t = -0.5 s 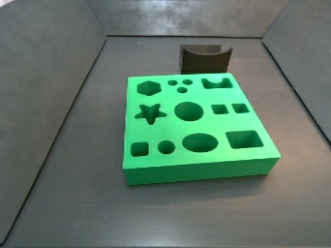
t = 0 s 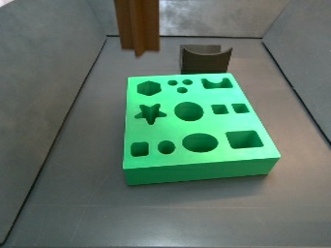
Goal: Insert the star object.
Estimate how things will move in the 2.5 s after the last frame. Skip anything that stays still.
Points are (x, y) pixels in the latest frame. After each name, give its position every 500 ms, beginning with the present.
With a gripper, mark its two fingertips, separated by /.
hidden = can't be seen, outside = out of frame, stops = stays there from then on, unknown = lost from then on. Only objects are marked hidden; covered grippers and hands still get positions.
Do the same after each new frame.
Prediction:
brown star-shaped peg: (137, 14) (144, 46) (144, 76) (146, 89) (151, 90) (154, 101)
robot gripper: outside (122, 40)/(164, 35) (125, 72)/(163, 67) (127, 85)/(163, 81) (132, 89)/(167, 82) (137, 100)/(170, 92)

